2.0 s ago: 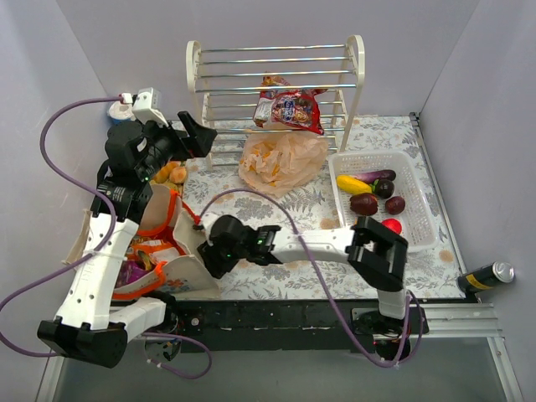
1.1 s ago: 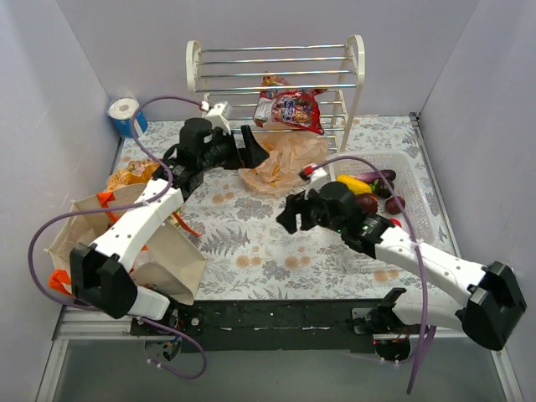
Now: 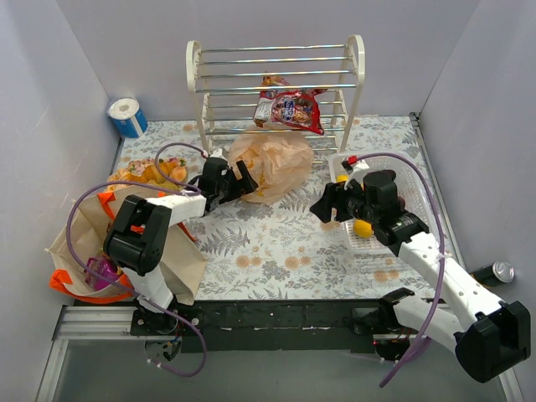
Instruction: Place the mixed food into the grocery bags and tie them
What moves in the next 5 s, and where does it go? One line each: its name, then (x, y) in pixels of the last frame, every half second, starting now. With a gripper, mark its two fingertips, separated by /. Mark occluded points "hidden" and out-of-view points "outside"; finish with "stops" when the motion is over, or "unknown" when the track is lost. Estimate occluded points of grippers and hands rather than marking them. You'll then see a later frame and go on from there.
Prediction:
pale orange plastic bag: (271, 165) (269, 165) (276, 166) (274, 164) (274, 164) (274, 164) (279, 174) (286, 186) (292, 194) (293, 199) (287, 190)
robot's left gripper: (235, 193)/(256, 184) (236, 193)/(252, 186) (248, 195)/(249, 194) (265, 223)/(267, 223) (217, 164)/(242, 158) (233, 175)/(252, 171) (259, 172)/(260, 172) (275, 215)/(276, 216) (284, 231)/(285, 232) (286, 234)/(287, 235) (284, 230)/(289, 241)
robot's right gripper: (311, 207)/(328, 203) (309, 209)/(325, 204) (308, 209)/(324, 204) (308, 222)/(321, 219) (309, 220)/(323, 216) (311, 222)/(325, 218) (309, 211)/(322, 208) (304, 183)/(317, 179) (294, 182)/(312, 178) (269, 202)/(286, 194) (267, 204)/(267, 204)

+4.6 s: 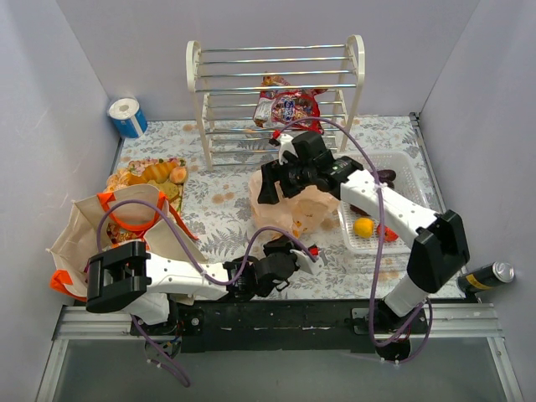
pale orange plastic bag: (292, 200) (286, 187) (290, 181) (313, 187) (318, 184) (322, 184) (312, 184) (291, 217) stops
robot's left gripper: (287, 234)/(288, 236) (277, 219)/(294, 247) (245, 189)/(275, 211) (252, 192)/(275, 199) (261, 205)/(281, 210) (272, 187)/(291, 192) (275, 193)/(276, 193) (258, 217)/(259, 217) (257, 221)/(258, 221) (257, 205)/(258, 205) (250, 191)/(251, 191)
robot's right gripper: (259, 200)/(275, 192) (264, 192)/(264, 192) (289, 166)/(289, 166) (334, 178)/(334, 178) (349, 185)/(349, 185) (350, 185)/(350, 185) (353, 178)/(359, 180) (349, 151)/(367, 150) (286, 194)/(293, 189) (299, 221)/(314, 215) (294, 226)/(313, 217)

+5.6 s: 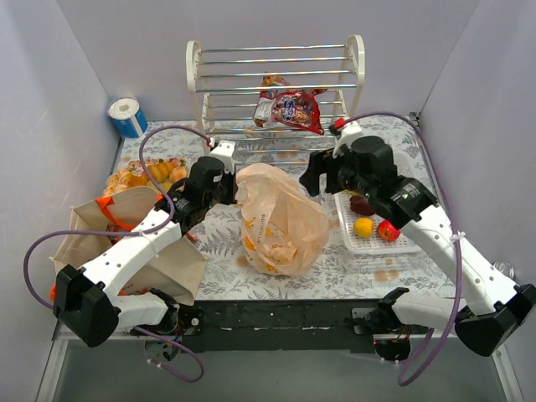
large dark red fruit: (363, 204) (363, 204) (365, 207) (364, 207) hidden hidden hidden hidden (276, 224) stops
robot's right gripper: (301, 178)/(324, 171) (349, 186)/(375, 189) (352, 203)/(377, 204) (353, 202)/(372, 204) (304, 170)/(326, 163) (256, 229)/(276, 217) (270, 217)/(291, 208) (272, 222)/(294, 213) (265, 211)/(288, 197) (347, 180)/(364, 181) (349, 216)/(361, 217)

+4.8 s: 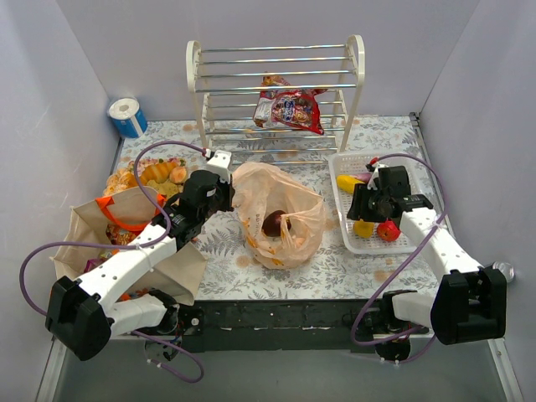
small yellow-orange citrus: (363, 227) (363, 227) (363, 227) (359, 201) (322, 182) (279, 198) hidden hidden (291, 203) stops
robot's right gripper: (348, 215)/(361, 216) (358, 213)/(373, 215) (356, 223)/(372, 224) (354, 203)/(368, 205) (311, 181)/(325, 178) (275, 200)/(290, 194) (281, 201)/(301, 194) (275, 196)/(296, 188) (344, 156)/(367, 157) (368, 215)/(391, 223) (380, 216)/(405, 226)

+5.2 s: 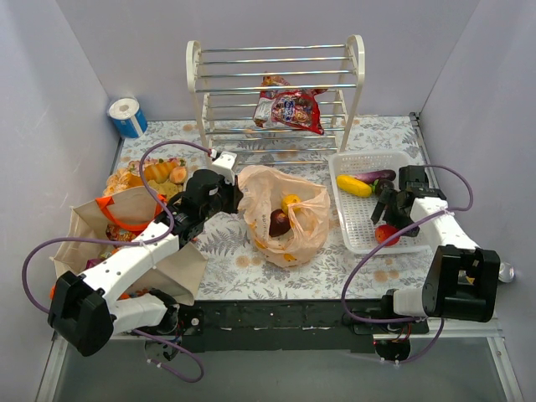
bright red apple: (387, 235) (384, 231) (330, 169) (295, 198) (281, 200) (279, 204) (275, 204) (269, 203) stops
small round maroon fruit: hidden hidden hidden (394, 205) (394, 205) (394, 205) (394, 205) (394, 204) (379, 216) (390, 227) (393, 228)
robot's right gripper: (377, 223)/(400, 233) (375, 224)/(393, 234) (318, 163)/(340, 164) (268, 202)/(289, 198) (270, 197)/(290, 194) (273, 197)/(299, 193) (327, 155)/(355, 157) (377, 173)/(402, 181) (380, 199)/(401, 206) (377, 203)/(398, 210) (374, 185)/(396, 190)

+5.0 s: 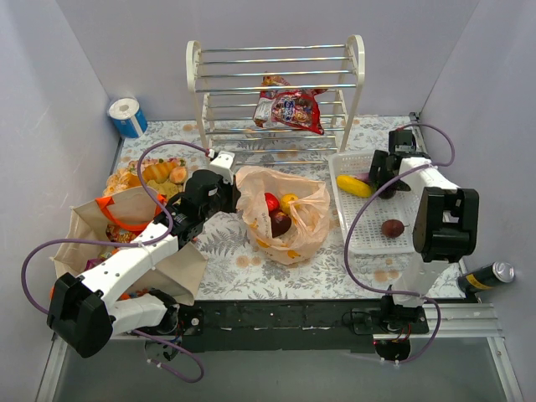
dark mangosteen with green cap: (386, 190) hidden hidden hidden hidden (274, 202) (274, 202) (274, 202) (274, 202) hidden hidden
small round maroon fruit: (393, 228) hidden hidden hidden hidden (392, 228) (392, 227) (383, 219) (327, 191) hidden hidden
robot's right gripper: (375, 183)/(397, 188) (374, 186)/(393, 191) (267, 188)/(286, 182) (260, 204)/(284, 196) (286, 194)/(311, 188) (390, 213)/(418, 225) (383, 221)/(408, 232) (390, 218)/(398, 221) (307, 194)/(321, 191) (276, 226)/(288, 220) (291, 226)/(310, 217)

